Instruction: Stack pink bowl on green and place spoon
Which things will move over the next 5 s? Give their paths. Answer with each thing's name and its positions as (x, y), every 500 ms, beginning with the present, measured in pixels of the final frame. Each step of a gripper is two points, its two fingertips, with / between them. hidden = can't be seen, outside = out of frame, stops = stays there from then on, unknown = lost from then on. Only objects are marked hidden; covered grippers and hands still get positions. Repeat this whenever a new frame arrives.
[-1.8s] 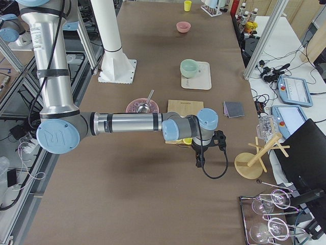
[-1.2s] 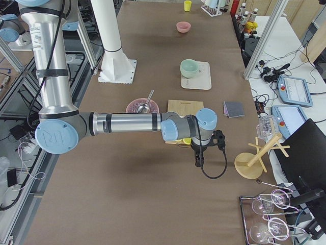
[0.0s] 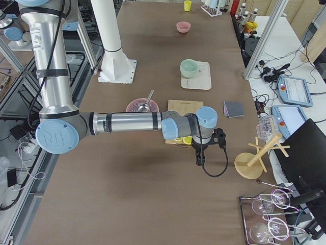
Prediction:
small pink bowl: (183, 27) (183, 27) (183, 27) (183, 27) (183, 27) (183, 27) (183, 27) (183, 27) (183, 27) (183, 27) (189, 30)
robot's left gripper: outside outside outside outside outside outside outside/(180, 4) (182, 11)/(182, 15) (184, 18)/(184, 22) (183, 23)/(183, 26) (186, 26)/(186, 27)
robot's right gripper: (195, 147)/(198, 163) (195, 147)/(198, 163) (195, 147)/(198, 163) (195, 147)/(198, 163) (195, 147)/(198, 163) (195, 147)/(198, 163) (196, 145)/(199, 161) (195, 142)/(199, 157) (194, 140)/(198, 155) stops

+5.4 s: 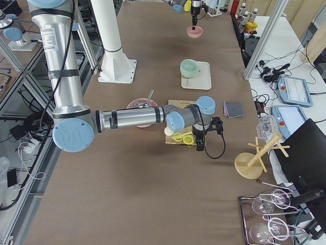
small pink bowl: (195, 32) (196, 44) (194, 52) (190, 57) (188, 62) (190, 61) (192, 61) (191, 62) (190, 64) hidden hidden
white spoon: hidden (188, 119) (188, 119) (188, 119) (188, 119) (188, 119) (188, 119) (188, 119) (189, 116) (190, 104) (190, 92)
robot's left gripper: (192, 30)/(192, 30) (194, 40)/(194, 41) (190, 52)/(191, 52) (187, 56)/(187, 56) (185, 59)/(185, 59) (186, 60)/(186, 60) (189, 58)/(189, 58) (189, 59)/(189, 59) (191, 50)/(194, 54) (191, 44)/(194, 48) (188, 37)/(190, 41)
robot's right gripper: (195, 135)/(198, 150) (195, 123)/(196, 136) (192, 115)/(191, 127) (191, 114)/(190, 125) (191, 113)/(190, 125) (191, 113)/(190, 124) (191, 113)/(190, 124) (190, 113)/(189, 124) (189, 115)/(189, 125) (189, 119)/(189, 122) (193, 107)/(193, 109)

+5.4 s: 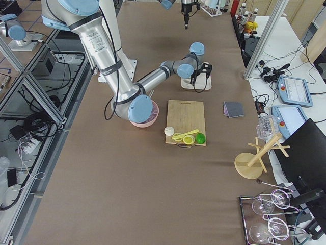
white spoon: (191, 83) (192, 73) (192, 64) (193, 68) hidden hidden (193, 68) stops
robot's left gripper: (185, 26)/(185, 30) (185, 22)/(185, 26) (185, 22)/(185, 26) (185, 22)/(185, 26) (185, 19)/(184, 23) (184, 10)/(182, 14) (178, 4)/(176, 9) (176, 3)/(174, 8) (176, 3)/(174, 7) (175, 1)/(174, 5) (174, 0)/(174, 4)
robot's right gripper: (194, 84)/(193, 87) (192, 66)/(191, 68) (195, 61)/(193, 64) (196, 60)/(194, 66) (199, 73)/(198, 83) (200, 103)/(201, 116) (200, 142)/(201, 159) (194, 161)/(196, 179) (195, 163)/(198, 180) (195, 161)/(198, 179) (196, 160)/(198, 178)

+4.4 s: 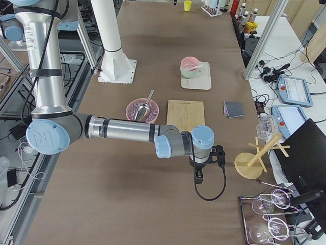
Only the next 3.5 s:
robot's right gripper: (195, 162)/(197, 180) (196, 160)/(198, 178) (195, 159)/(197, 176) (195, 159)/(197, 176) (196, 154)/(199, 171) (193, 147)/(197, 164) stops

